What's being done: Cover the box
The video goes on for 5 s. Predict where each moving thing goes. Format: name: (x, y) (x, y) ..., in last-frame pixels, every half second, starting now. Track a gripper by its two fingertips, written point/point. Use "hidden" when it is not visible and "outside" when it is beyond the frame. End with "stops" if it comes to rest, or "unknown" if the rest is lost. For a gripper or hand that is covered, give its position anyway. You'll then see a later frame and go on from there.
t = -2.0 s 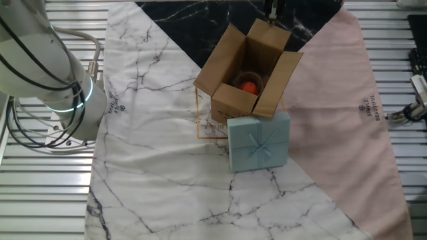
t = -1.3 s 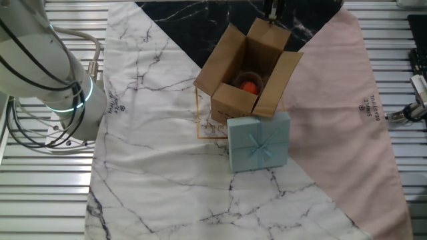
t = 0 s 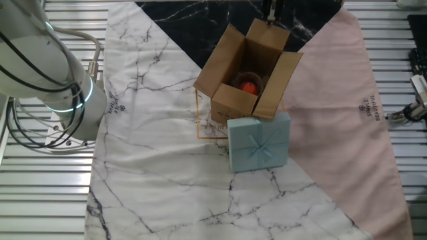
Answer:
gripper: (267, 26)/(267, 26) (267, 26)/(267, 26) (266, 25)/(266, 25) (263, 25)/(263, 25) (261, 26)/(261, 26) (258, 27)/(258, 27) (255, 34)/(255, 34) (255, 39)/(255, 39) stops

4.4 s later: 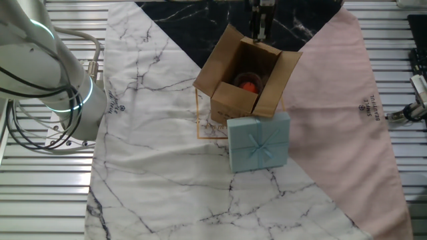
gripper: (256, 41)/(256, 41) (256, 41)/(256, 41) (256, 41)/(256, 41) (256, 41)/(256, 41) (256, 41)/(256, 41) (256, 42)/(256, 42) (255, 47)/(255, 47) (253, 50)/(253, 50) (254, 54)/(254, 54) (255, 56)/(255, 56) (254, 58)/(254, 58)

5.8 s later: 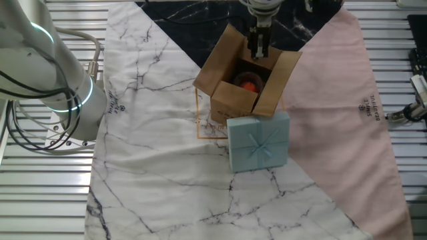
gripper: (255, 58)/(255, 58) (255, 58)/(255, 58) (255, 57)/(255, 57) (256, 50)/(256, 50) (255, 45)/(255, 45) (256, 51)/(256, 51) (255, 51)/(255, 51) (255, 51)/(255, 51) (255, 50)/(255, 50) (255, 50)/(255, 50) (246, 45)/(246, 45)

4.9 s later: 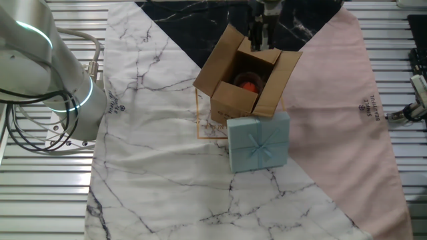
gripper: (250, 47)/(250, 47) (220, 44)/(220, 44) (204, 45)/(204, 45) (207, 44)/(207, 44) (206, 44)/(206, 44) (208, 48)/(208, 48) (211, 50)/(211, 50) (214, 48)/(214, 48) (216, 49)/(216, 49) (221, 51)/(221, 51) (225, 50)/(225, 50)

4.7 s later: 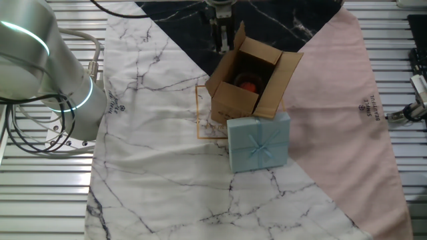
gripper: (223, 50)/(223, 50) (227, 52)/(227, 52) (231, 53)/(231, 53) (233, 54)/(233, 54) (235, 56)/(235, 56) (237, 60)/(237, 60) (241, 64)/(241, 64) (243, 68)/(243, 68) (243, 71)/(243, 71) stops

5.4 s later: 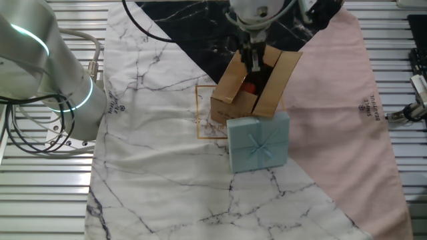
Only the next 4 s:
gripper: (250, 68)/(250, 68) (257, 66)/(257, 66) (256, 68)/(256, 68) (256, 68)/(256, 68) (256, 68)/(256, 68) (256, 68)/(256, 68) (257, 68)/(257, 68) (269, 72)/(269, 72) (282, 70)/(282, 70)

